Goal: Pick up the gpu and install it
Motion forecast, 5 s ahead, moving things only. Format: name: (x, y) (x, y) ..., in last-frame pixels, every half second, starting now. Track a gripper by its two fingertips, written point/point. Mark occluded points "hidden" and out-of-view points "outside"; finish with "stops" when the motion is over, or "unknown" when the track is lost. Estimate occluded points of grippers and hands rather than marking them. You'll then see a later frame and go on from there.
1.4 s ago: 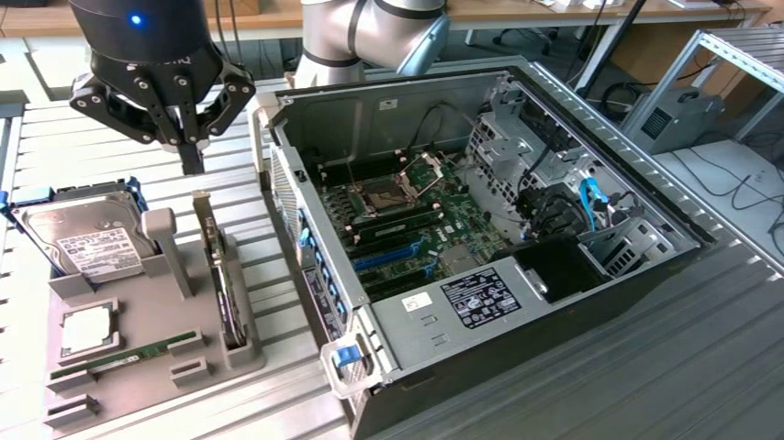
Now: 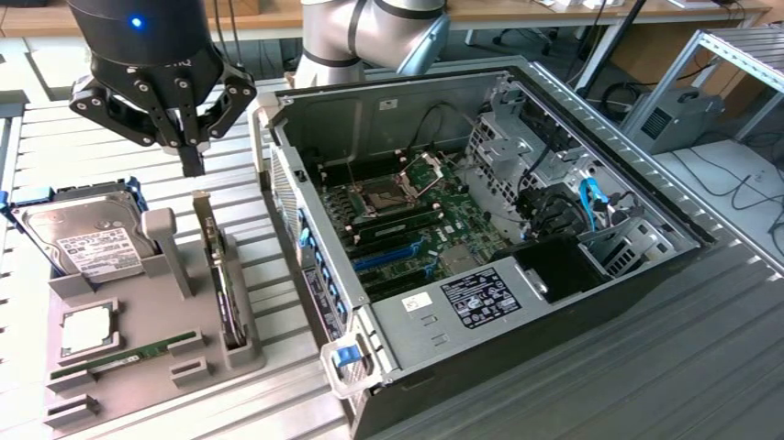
gripper: (197, 170)/(196, 170) (197, 171)/(196, 171) (198, 173)/(197, 173) (198, 175)/(197, 175) (199, 178)/(198, 178) (199, 181)/(199, 181) (200, 183)/(199, 183) (200, 185)/(200, 185) stops

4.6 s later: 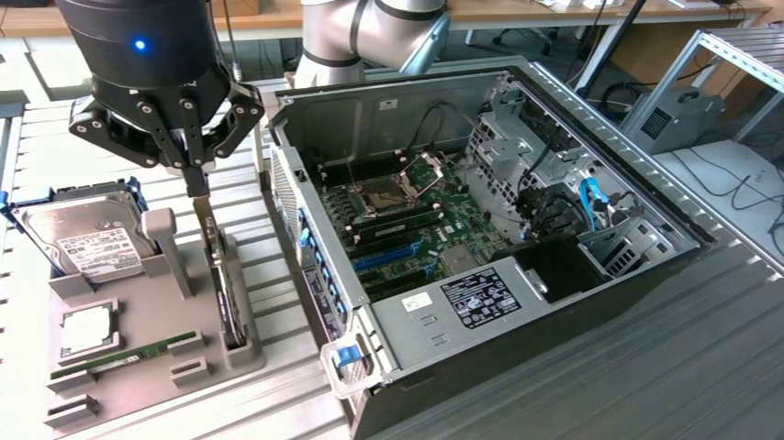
gripper: (201, 189)/(201, 190) (202, 191)/(201, 191) (202, 193)/(202, 193) (203, 195)/(202, 196) (203, 197)/(203, 198) (204, 199)/(203, 200) (204, 202)/(204, 202) (205, 204)/(204, 204) stops

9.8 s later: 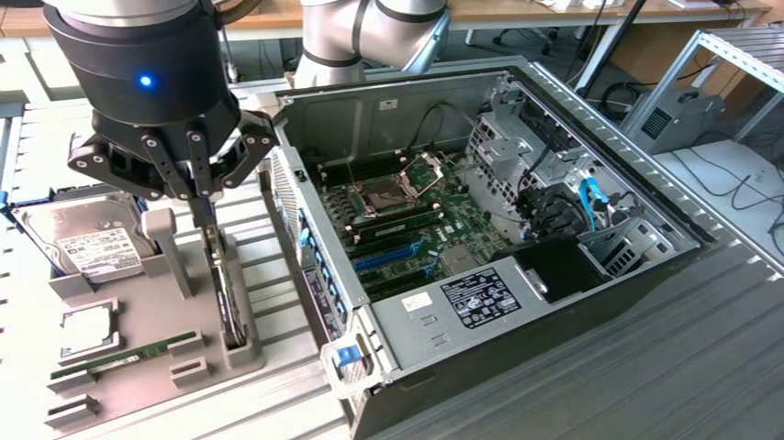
gripper: (208, 218)/(208, 218) (208, 216)/(207, 216) (213, 214)/(201, 216) (225, 211)/(189, 218) (234, 206)/(177, 216) stops

